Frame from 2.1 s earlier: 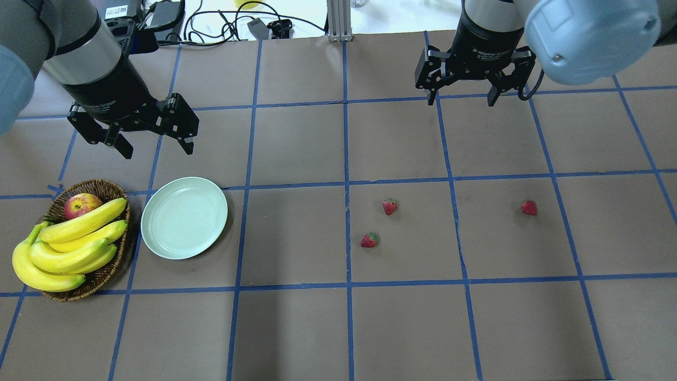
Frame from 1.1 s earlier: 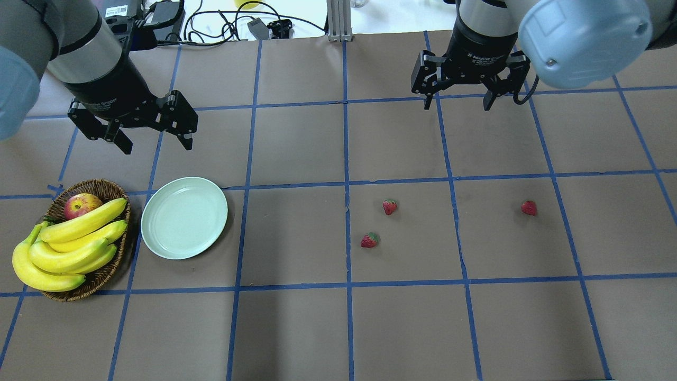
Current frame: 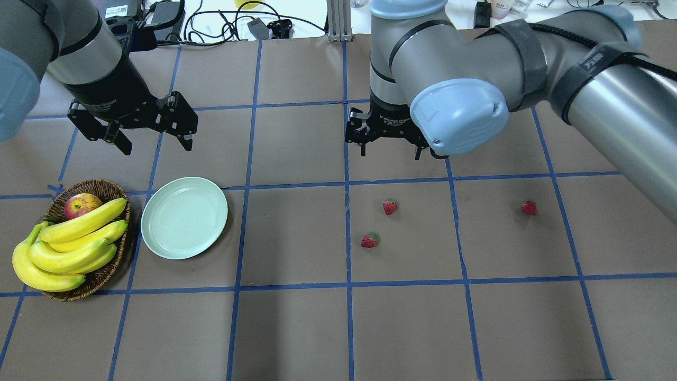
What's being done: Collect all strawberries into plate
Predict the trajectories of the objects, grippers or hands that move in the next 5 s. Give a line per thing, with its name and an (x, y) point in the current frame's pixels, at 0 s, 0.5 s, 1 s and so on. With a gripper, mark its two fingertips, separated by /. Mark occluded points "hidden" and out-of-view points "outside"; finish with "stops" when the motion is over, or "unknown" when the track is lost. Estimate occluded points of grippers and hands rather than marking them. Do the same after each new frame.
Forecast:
red strawberry: (369, 240) (369, 240) (369, 240) (369, 240) (368, 239) (365, 234) (331, 211) (314, 213) (297, 215) stops
robot's right gripper: (367, 152)/(415, 155) (356, 175)/(402, 179) (354, 216)/(394, 222) (351, 234)/(386, 240) (361, 239)/(376, 242) (355, 225)/(369, 228) (310, 206)/(323, 209) (288, 212)/(306, 216) (304, 185)/(342, 193) (361, 174)/(399, 180) (376, 196)/(409, 201)

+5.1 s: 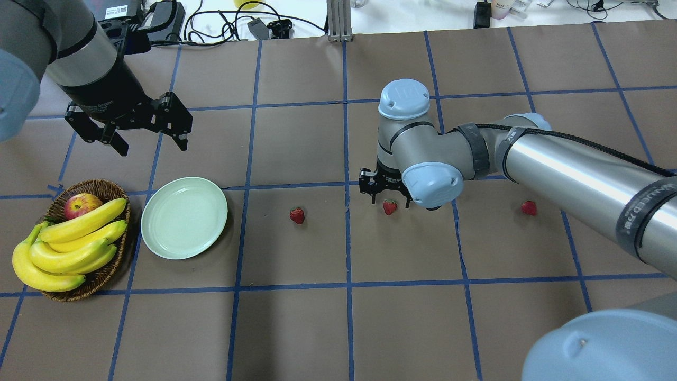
red strawberry: (390, 206) (370, 202) (350, 198) (331, 195) (317, 196) stops
robot's right gripper: (376, 199)/(407, 204) (385, 210)/(398, 212) (365, 196)/(378, 198) (322, 197)/(333, 201) (311, 195)/(328, 201) (335, 182)/(372, 190) (410, 164)/(451, 170) (480, 168)/(523, 169) (510, 192)/(549, 189) (512, 214)/(540, 212) (524, 208)/(537, 206)

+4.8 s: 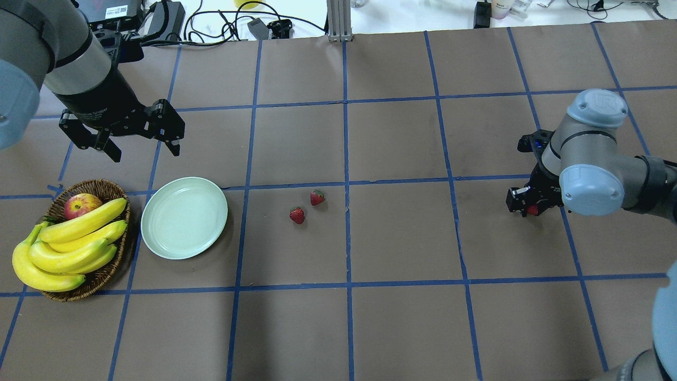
red strawberry: (532, 208) (499, 193) (428, 183) (369, 183) (330, 194) (316, 206) (314, 221) stops
robot's left gripper: (121, 159)/(175, 152) (109, 153)/(164, 145) (117, 164)/(171, 156) (122, 164)/(175, 156) (122, 163)/(174, 155) (122, 163)/(174, 155) (122, 163)/(174, 155) (123, 163)/(175, 156) (121, 163)/(173, 155) (160, 154)/(208, 150) (223, 151)/(266, 151)
robot's right gripper: (524, 212)/(537, 211) (499, 193)/(512, 192) (422, 187)/(435, 189) (353, 189)/(365, 193) (317, 201)/(329, 205) (305, 211)/(317, 216) (296, 201)/(328, 213) (339, 165)/(380, 174) (403, 110)/(454, 110) (428, 90)/(484, 89) (444, 85)/(499, 85)

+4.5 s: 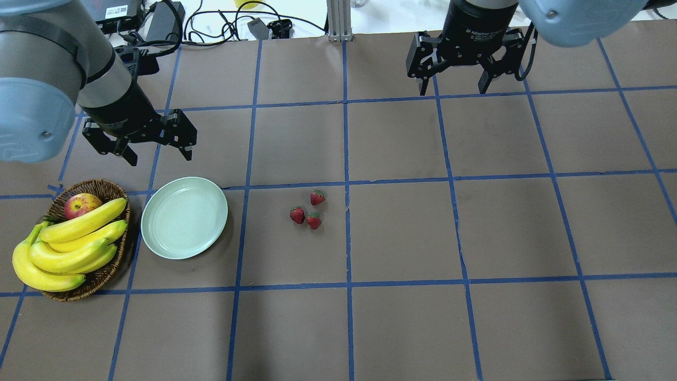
red strawberry: (317, 197) (317, 197) (317, 197) (317, 197) (317, 197) (317, 196) (317, 193) (297, 175) (235, 169) (166, 190) (174, 190)
robot's left gripper: (165, 153)/(213, 149) (227, 151)/(270, 151) (274, 154)/(312, 157) (293, 173)/(328, 175) (296, 184)/(330, 187) (305, 190)/(333, 193) (315, 190)/(326, 192) (304, 163)/(316, 165) (221, 152)/(232, 154) (163, 185)/(175, 186) (156, 207)/(168, 208)
robot's right gripper: (428, 90)/(484, 89) (446, 84)/(502, 84) (459, 82)/(516, 82) (462, 89)/(519, 89) (462, 92)/(520, 92) (460, 92)/(519, 92) (461, 92)/(520, 92) (461, 91)/(519, 92) (463, 90)/(522, 90) stops

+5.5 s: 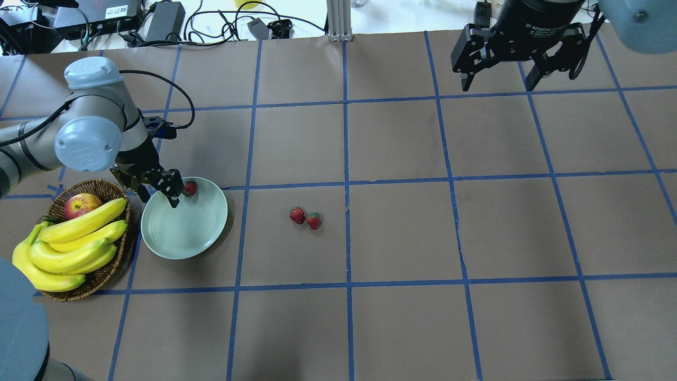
red strawberry: (297, 215) (297, 215) (297, 215) (297, 215) (297, 215) (295, 211) (291, 203) (259, 181) (204, 180) (179, 196) (171, 200)
robot's left gripper: (150, 204)/(174, 207) (173, 183)/(211, 186) (232, 187)/(272, 183) (262, 200)/(301, 193) (273, 214)/(309, 205) (279, 218)/(307, 211) (287, 214)/(300, 211) (259, 175)/(273, 173) (195, 178)/(208, 177) (171, 200)/(184, 199) (164, 206)/(179, 205)

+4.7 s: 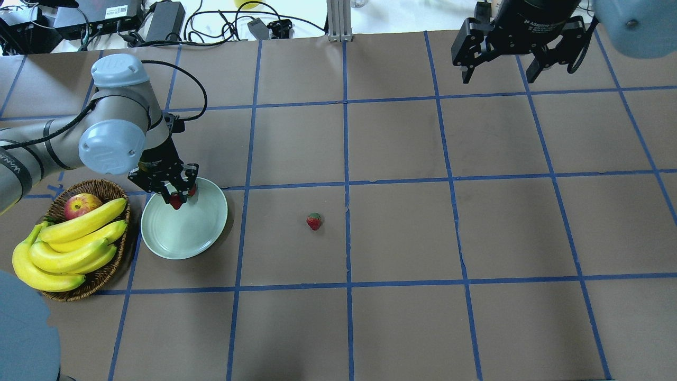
red strawberry: (176, 201) (169, 199) (162, 205) (160, 216) stops
red strawberry: (314, 221) (314, 221) (314, 221) (314, 221) (314, 221) (314, 221) (314, 221) (316, 221) (310, 210) (274, 175) (215, 173)
robot's left gripper: (168, 204)/(182, 203) (161, 206)/(180, 205) (158, 193)/(198, 189) (215, 178)/(255, 173) (274, 185)/(313, 183) (291, 206)/(327, 205) (298, 218)/(335, 218) (304, 223)/(334, 223) (314, 218)/(326, 218) (269, 175)/(282, 174) (194, 177)/(207, 176)

